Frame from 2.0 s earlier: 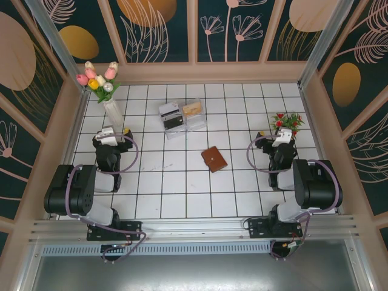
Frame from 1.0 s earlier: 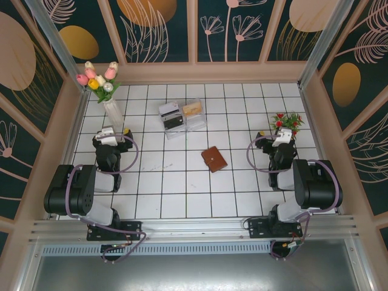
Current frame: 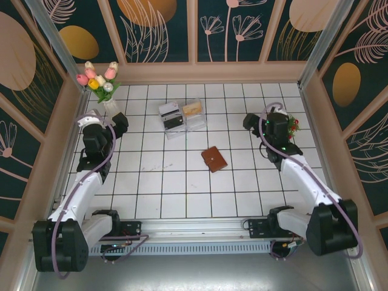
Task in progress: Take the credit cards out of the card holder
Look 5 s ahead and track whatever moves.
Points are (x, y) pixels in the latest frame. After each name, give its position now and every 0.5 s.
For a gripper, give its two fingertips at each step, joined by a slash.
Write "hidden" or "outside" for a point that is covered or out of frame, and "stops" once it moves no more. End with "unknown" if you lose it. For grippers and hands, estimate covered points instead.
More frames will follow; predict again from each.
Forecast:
brown leather card holder: (214, 159) (214, 159) (214, 159) (212, 163) (212, 166) (211, 167) (210, 167) (207, 165) stops
robot's left gripper: (103, 124)/(121, 114) (123, 133)/(138, 124) (143, 140)/(158, 132) (145, 142)/(161, 134) (154, 145)/(169, 139) (195, 146)/(204, 148) (204, 154)/(210, 156) (203, 157)/(208, 158) (201, 160)/(206, 161) stops
robot's right gripper: (250, 116)/(270, 124) (227, 134)/(245, 140) (207, 138)/(221, 141) (195, 146)/(209, 147) (195, 149)/(209, 149) (219, 159)/(228, 163) (219, 168)/(224, 170) (216, 163)/(220, 165) (214, 159)/(218, 160) stops

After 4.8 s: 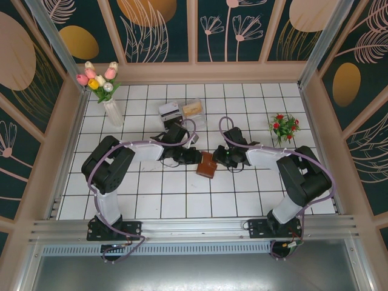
brown leather card holder: (207, 165) (204, 162) (198, 161) (197, 161) (196, 161) (195, 161) (194, 162) (192, 162) (189, 161) (185, 160) (184, 160)
robot's left gripper: (201, 163)/(204, 162) (199, 159)/(200, 159) (193, 158)/(193, 158) (193, 158)/(193, 158) (192, 159)/(192, 159) (190, 159)/(191, 159) (190, 159)/(191, 159) (179, 158)/(189, 155) (165, 154)/(181, 147) (169, 155)/(181, 149) (174, 157)/(181, 154)
robot's right gripper: (213, 157)/(217, 158) (212, 150)/(219, 151) (199, 155)/(205, 156) (196, 156)/(202, 157) (200, 156)/(204, 157) (210, 157)/(216, 158) (206, 159)/(210, 160) (206, 156)/(207, 157) (197, 149)/(197, 149) (193, 148)/(193, 148) (198, 147)/(198, 147)

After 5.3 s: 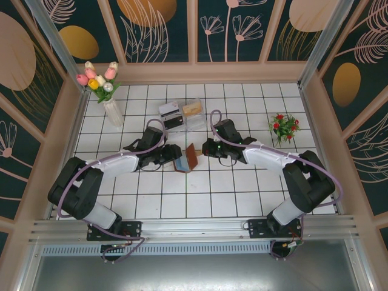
robot's left gripper: (175, 157)/(182, 154) (177, 157)/(185, 153) (179, 157)/(183, 155) (178, 157)/(184, 154) (178, 158)/(184, 155) (178, 159)/(189, 154) (178, 162)/(192, 159) (174, 162)/(187, 159) (165, 159)/(178, 158) (163, 158)/(176, 157) (169, 159)/(177, 158)

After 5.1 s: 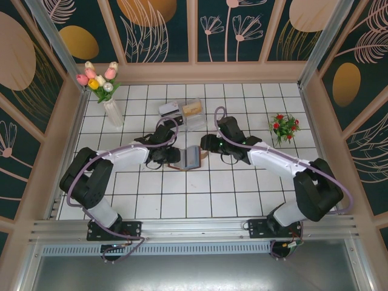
robot's left gripper: (170, 159)/(178, 158) (171, 158)/(178, 157) (171, 160)/(177, 159) (170, 159)/(177, 159) (167, 155)/(177, 154) (177, 145)/(183, 144) (175, 146)/(180, 145) (173, 149)/(175, 148) (176, 151)/(177, 151) (176, 154)/(176, 154) (176, 158)/(176, 158)
robot's right gripper: (202, 141)/(211, 141) (193, 142)/(197, 142) (191, 152)/(194, 153) (192, 154)/(195, 154) (192, 153)/(195, 154) (191, 153)/(195, 153) (187, 151)/(193, 151) (177, 150)/(179, 150) (175, 154)/(176, 154) (176, 155)/(177, 155) (182, 148)/(182, 148)

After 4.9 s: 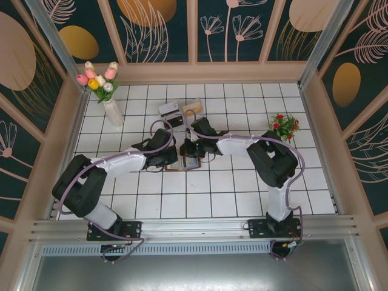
robot's left gripper: (175, 158)/(175, 158) (176, 156)/(178, 156) (181, 155)/(185, 155) (182, 155)/(187, 154) (181, 158)/(183, 157) (182, 159)/(184, 158) (183, 159)/(184, 158) (183, 159)/(184, 159) (183, 159)/(185, 159) (183, 159)/(184, 159) (181, 160)/(181, 160)
robot's right gripper: (180, 151)/(180, 151) (189, 152)/(189, 152) (190, 153)/(190, 153) (190, 153)/(191, 153) (190, 153)/(190, 153) (190, 153)/(190, 153) (191, 152)/(191, 152) stops

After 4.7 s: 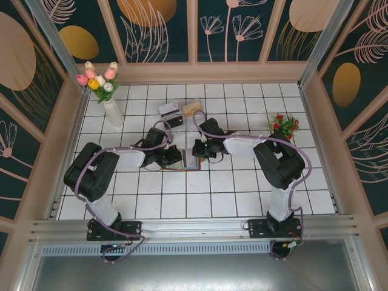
yellow credit card with black stripe: (174, 159) (174, 159) (174, 159) (175, 159) (175, 159) (174, 159) (173, 159) (172, 159) (173, 157) (172, 156) (167, 155)
robot's left gripper: (183, 159)/(183, 159) (180, 160)/(180, 160) (182, 162)/(184, 161) (184, 163)/(185, 162) (184, 162)/(185, 162) (179, 161)/(179, 161) (179, 162)/(179, 162) (179, 162)/(179, 162) (179, 161)/(181, 159) (181, 159)/(182, 159) (175, 156)/(175, 156)

